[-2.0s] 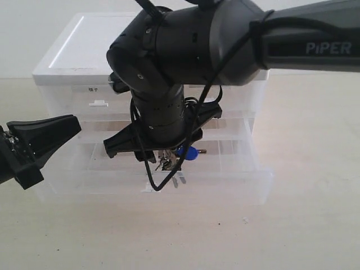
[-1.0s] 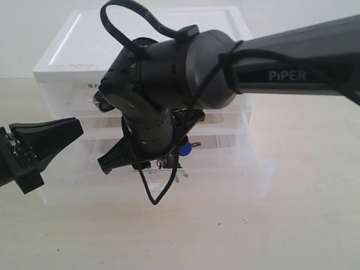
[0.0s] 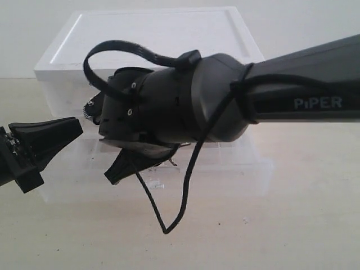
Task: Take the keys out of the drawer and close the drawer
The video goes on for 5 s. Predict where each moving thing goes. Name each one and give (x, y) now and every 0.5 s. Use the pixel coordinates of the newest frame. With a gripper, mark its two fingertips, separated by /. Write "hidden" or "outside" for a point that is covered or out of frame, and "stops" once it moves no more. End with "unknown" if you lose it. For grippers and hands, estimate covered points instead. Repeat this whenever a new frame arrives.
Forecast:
bunch of keys with blue fob: (169, 151) (170, 132) (178, 89) (204, 47) (225, 33) (227, 33) (221, 32) (218, 31) (221, 48) (214, 54) (207, 55)
wide clear plastic drawer: (155, 159) (155, 159) (155, 159) (155, 159) (155, 159) (154, 152) (154, 136) (155, 128) (162, 116) (163, 112) (163, 108)
white plastic drawer cabinet: (153, 90) (153, 90) (153, 90) (153, 90) (153, 90) (153, 90) (153, 90) (153, 90) (157, 88) (158, 88) (159, 85)
robot's left gripper: (83, 122)/(85, 123) (83, 122)/(85, 123) (83, 123)/(85, 124) (85, 129)/(87, 131) (127, 213)/(128, 216) (122, 178)/(124, 180) (140, 136)/(142, 138) (145, 142)/(146, 144) (156, 129)/(158, 130) (152, 129)/(154, 130) (158, 172)/(159, 174)
robot's right gripper: (160, 151)/(161, 150) (156, 126)/(157, 125) (163, 77)/(164, 76) (197, 10)/(199, 9) (217, 0)/outside outside outside outside (212, 17)/(213, 16) (205, 26)/(206, 25) (203, 29)/(204, 27)

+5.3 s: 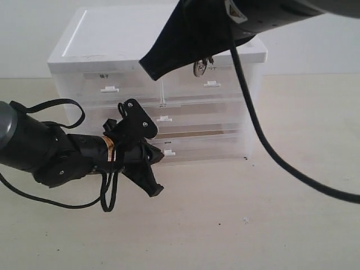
bunch of keys with blue fob: (202, 56) (202, 59) (202, 59) (200, 67) (198, 76) (180, 143) (174, 167) (166, 188) (156, 196) stops
robot's left gripper: (159, 155)/(160, 156) (153, 144)/(154, 145) (159, 153)/(160, 155) (151, 145)/(152, 146) (145, 125)/(147, 126) (73, 96)/(76, 97) (46, 80)/(49, 81) (46, 80)/(49, 81) (48, 83)/(50, 84) (20, 82)/(23, 83) (13, 39)/(15, 38)
robot's right gripper: (195, 26)/(196, 25) (194, 30)/(195, 29) (194, 30)/(195, 29) (194, 30)/(195, 29) (191, 55)/(193, 54) (175, 142)/(176, 141) (162, 176)/(162, 175) (155, 182)/(158, 179) (149, 187)/(171, 164) (196, 101)/(197, 100) (293, 28)/(293, 28)

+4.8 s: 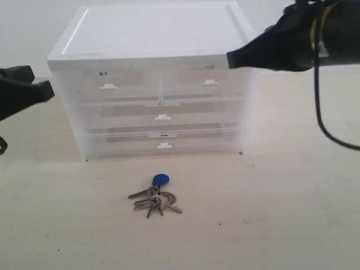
robot's left gripper: (30, 70)/(32, 70) (13, 39)/(16, 39) (34, 58)/(36, 58) (62, 51)/(64, 51) (60, 55)/(62, 55) (59, 57)/(61, 57) (65, 69)/(67, 68) (59, 76)/(61, 76) (69, 92)/(71, 92) (19, 64)/(21, 64) (63, 72)/(65, 72)
robot's right gripper: (260, 51)/(260, 51) (314, 18)/(315, 18) (267, 24)/(267, 24) (252, 38)/(252, 38) (249, 51)/(249, 51) (264, 50)/(264, 50) (260, 66)/(260, 66) (257, 77)/(257, 77) (262, 78)/(262, 78) (280, 78)/(280, 78) (256, 78)/(257, 78)

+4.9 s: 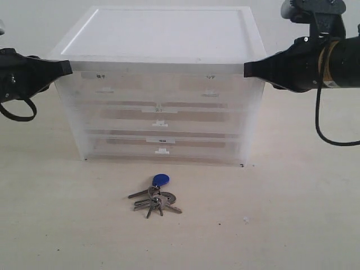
wide clear plastic drawer: (161, 109) (141, 111) (136, 113) (136, 113) (149, 112) (156, 112) stops
white plastic drawer cabinet: (161, 85) (141, 87) (137, 88) (137, 88) (150, 88) (157, 88) stops
robot's left gripper: (60, 69)/(62, 69) (71, 96)/(73, 96) (10, 51)/(12, 50) (4, 42)/(6, 42) (39, 63)/(41, 63) (50, 80)/(52, 80) outside/(2, 15) outside outside outside outside
robot's right gripper: (258, 73)/(258, 73) (232, 88)/(232, 88) (301, 33)/(301, 33) (284, 67)/(284, 67) (259, 82)/(259, 82) (258, 82)/(258, 82) (277, 40)/(277, 40) outside outside outside outside

